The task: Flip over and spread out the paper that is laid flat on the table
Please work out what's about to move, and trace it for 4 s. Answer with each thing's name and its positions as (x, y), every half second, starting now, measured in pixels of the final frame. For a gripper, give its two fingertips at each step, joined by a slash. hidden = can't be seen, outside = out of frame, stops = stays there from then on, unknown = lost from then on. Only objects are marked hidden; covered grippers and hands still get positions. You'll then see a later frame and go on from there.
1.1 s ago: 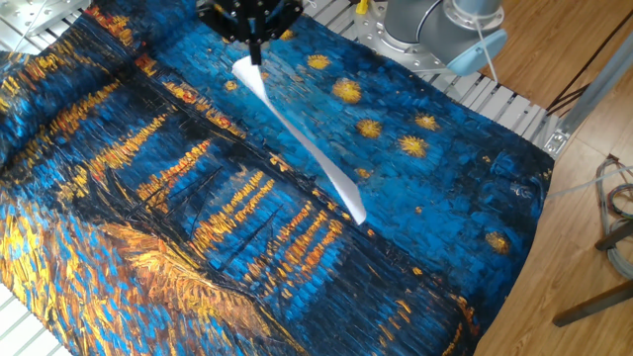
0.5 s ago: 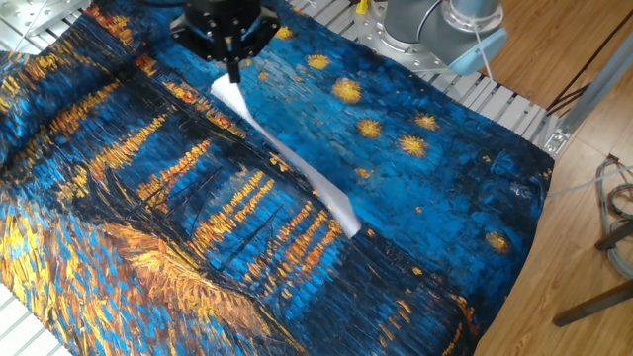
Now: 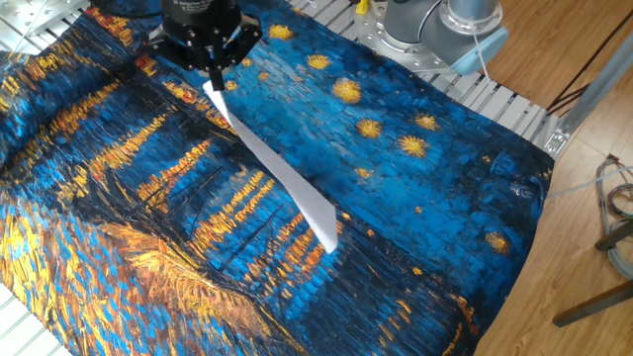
white sheet of paper: (278, 169) (272, 173) (266, 176) stops
gripper: (223, 78)/(222, 79) (224, 81)/(208, 84) (228, 83)/(208, 88) (225, 83)/(206, 88) (210, 84)/(209, 85) (187, 65)/(186, 65) (179, 46)/(178, 46) (186, 54)/(185, 54) (190, 68)/(189, 67)

